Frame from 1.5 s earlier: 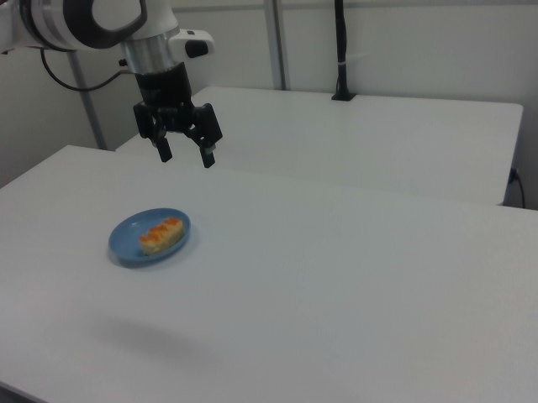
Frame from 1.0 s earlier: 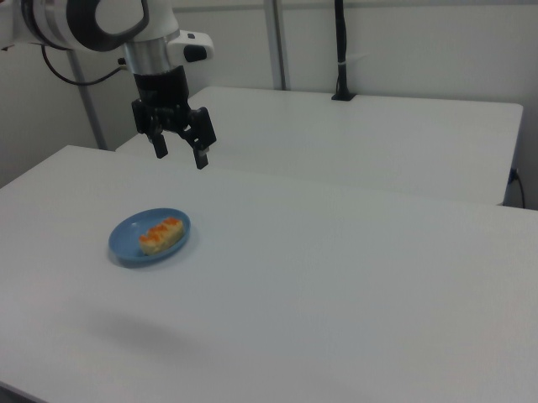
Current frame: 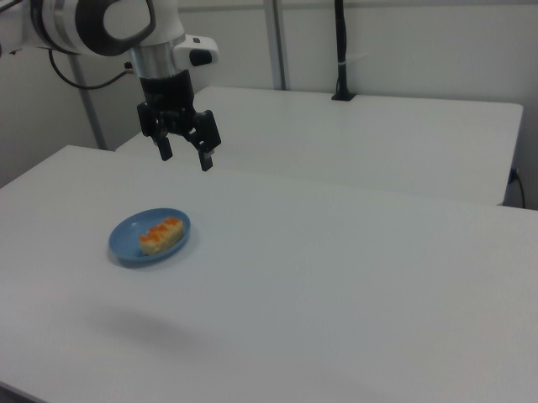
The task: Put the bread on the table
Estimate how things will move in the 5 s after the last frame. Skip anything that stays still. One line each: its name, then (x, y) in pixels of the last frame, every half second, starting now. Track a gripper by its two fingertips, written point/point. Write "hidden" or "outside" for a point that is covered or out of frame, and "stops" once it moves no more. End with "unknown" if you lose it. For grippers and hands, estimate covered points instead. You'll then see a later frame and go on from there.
bread roll with orange topping: (161, 236) (161, 236) (161, 236) (161, 236) (161, 236) (161, 232) (161, 225) (169, 221) (220, 229) (276, 257) (328, 285)
gripper: (208, 168)/(171, 159) (206, 165)/(166, 160) (181, 185)/(148, 175) (177, 210)/(151, 198) (170, 232)/(145, 222) (169, 242)/(147, 233) (158, 239)/(150, 236) (165, 224)/(161, 223) (226, 232)/(220, 232) (297, 247)/(290, 246) (338, 297)/(331, 297)

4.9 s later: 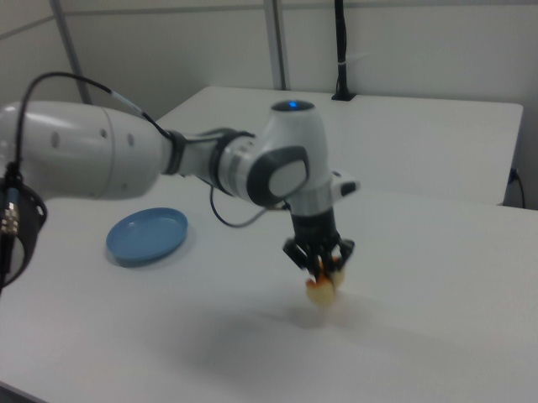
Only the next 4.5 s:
bread roll with orange topping: (325, 281) (345, 310) (353, 322) stops
gripper: (334, 288)/(326, 288) (369, 327)/(352, 326) (378, 302)/(330, 297) (275, 191)/(241, 176) (201, 151)/(174, 137) (195, 152)/(159, 146) (205, 153)/(168, 148) stops

